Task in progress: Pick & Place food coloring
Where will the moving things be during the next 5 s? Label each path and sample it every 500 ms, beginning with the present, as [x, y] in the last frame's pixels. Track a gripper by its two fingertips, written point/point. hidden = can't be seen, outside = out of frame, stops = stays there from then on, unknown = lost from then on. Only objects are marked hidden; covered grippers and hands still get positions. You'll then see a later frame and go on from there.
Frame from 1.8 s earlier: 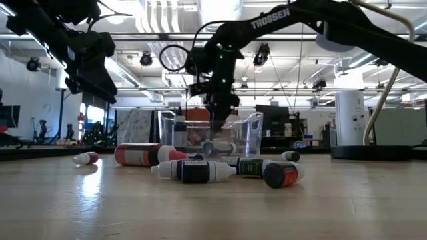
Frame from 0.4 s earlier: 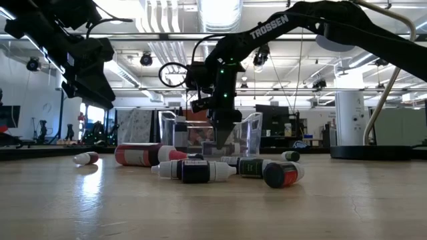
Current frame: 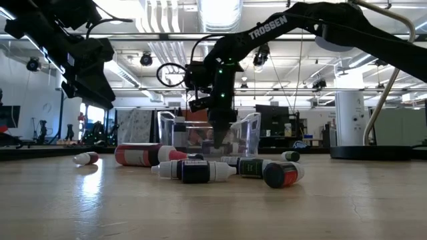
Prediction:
large purple food coloring bottle: [219, 148] [215, 109] [225, 83] [237, 108] [249, 133] [259, 153] [252, 153] [252, 153] [280, 140] [369, 120] hidden
robot's left gripper: [112, 106]/[115, 100] [112, 105]/[115, 100] [113, 105]/[115, 100] [114, 105]/[116, 100] [114, 105]/[116, 100] [113, 105]/[115, 100] [114, 105]/[115, 100] [114, 105]/[116, 100] [114, 105]/[117, 100] [119, 101]/[122, 95] [120, 100]/[123, 94]
robot's right gripper: [216, 148]/[215, 147] [212, 109]/[213, 109] [217, 80]/[220, 85] [237, 136]/[242, 141] [278, 124]/[275, 131] [288, 153]/[286, 155] [268, 156]/[272, 157] [269, 163]/[272, 163] [286, 153]/[287, 155] [403, 75]/[411, 81] outside

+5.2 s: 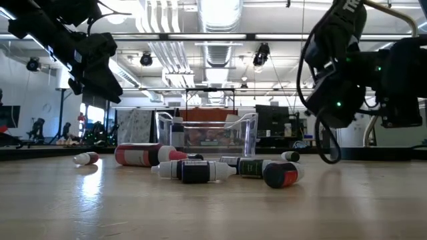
large purple food coloring bottle: hidden hidden hidden hidden hidden hidden hidden hidden hidden [375, 78] [303, 86]
robot's right gripper: outside outside outside [412, 113]/[421, 111] [404, 59]/outside outside outside outside outside [364, 50]/[376, 52] [258, 45]/[265, 48]

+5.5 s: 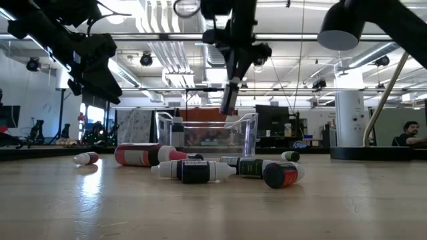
large purple food coloring bottle: [231, 93] [235, 122] [237, 131] [239, 132] stops
large red food coloring bottle: [149, 155] [149, 155] [149, 155] [149, 155] [149, 155] [149, 155] [149, 155] [146, 155] [141, 155] [140, 155] [147, 155]
small dark dropper bottle: [191, 158] [191, 158] [191, 158] [191, 158] [191, 158] [191, 158] [191, 158] [199, 158] [210, 158] [224, 158] [240, 158]
robot's left gripper: [119, 101]/[122, 96] [115, 110]/[119, 104] [116, 109]/[121, 103] [116, 109]/[121, 103] [116, 109]/[121, 103] [116, 109]/[121, 103] [111, 112]/[114, 106] [109, 114]/[111, 107] stops
robot's right gripper: [232, 80]/[238, 81] [236, 110]/[241, 110] [234, 121]/[240, 121] [237, 120]/[244, 121] [234, 98]/[246, 99] [228, 59]/[238, 70] [178, 91]/[186, 99] [161, 133]/[172, 136] [151, 162]/[164, 161] [154, 161]/[167, 160] [161, 159]/[169, 159]

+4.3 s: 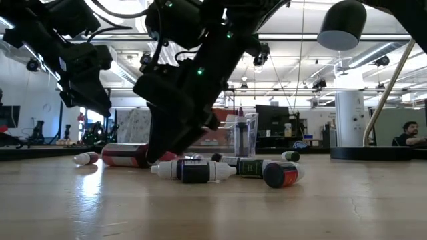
large red food coloring bottle: [137, 155] [144, 155] [190, 125] [274, 103] [376, 119] [423, 113] [424, 103] hidden hidden hidden hidden
small dark dropper bottle: [218, 158] [234, 158] [240, 158] stops
robot's right gripper: [151, 160]/[165, 159] [153, 159]/[163, 159] [202, 128]/[208, 130] [267, 63]/[278, 70] [406, 56]/[417, 61] outside [386, 93]/[398, 99] [348, 83]/[334, 90] outside/[409, 20] outside outside/[422, 73]

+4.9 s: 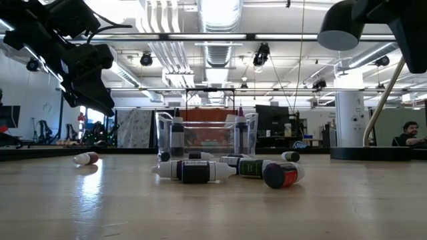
large red food coloring bottle: hidden hidden hidden hidden hidden [327, 97] [250, 82] [219, 90] [234, 110] [243, 125] [245, 131]
robot's left gripper: [113, 113]/[114, 107] [114, 112]/[116, 106] [115, 111]/[117, 105] [116, 110]/[118, 104] [116, 110]/[118, 104] [116, 110]/[118, 104] [115, 111]/[119, 104] [107, 123]/[110, 117] stops
robot's right gripper: outside/[423, 72] outside outside outside outside [379, 74]/[370, 76] [237, 52]/[241, 52] [221, 82]/[227, 82] [228, 97]/[234, 96] [244, 121]/[250, 121] [240, 124]/[248, 123]

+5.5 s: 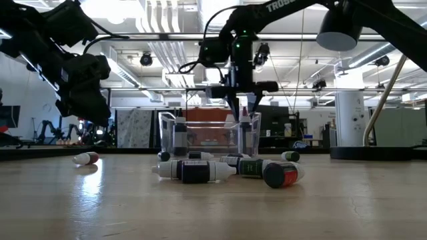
robot's left gripper: [107, 123]/[110, 117] [112, 116]/[111, 109] [96, 111]/[102, 105] [64, 94]/[78, 87] outside outside outside outside outside [8, 164]/outside [181, 28]/[186, 25]
robot's right gripper: [238, 122]/[249, 121] [212, 84]/[222, 82] [212, 84]/[223, 85] [240, 69]/[247, 69] [242, 63]/[249, 63] [239, 63]/[246, 63] [243, 76]/[245, 74] [244, 69]/[247, 67] [240, 72]/[245, 70] [243, 29]/[250, 30] outside

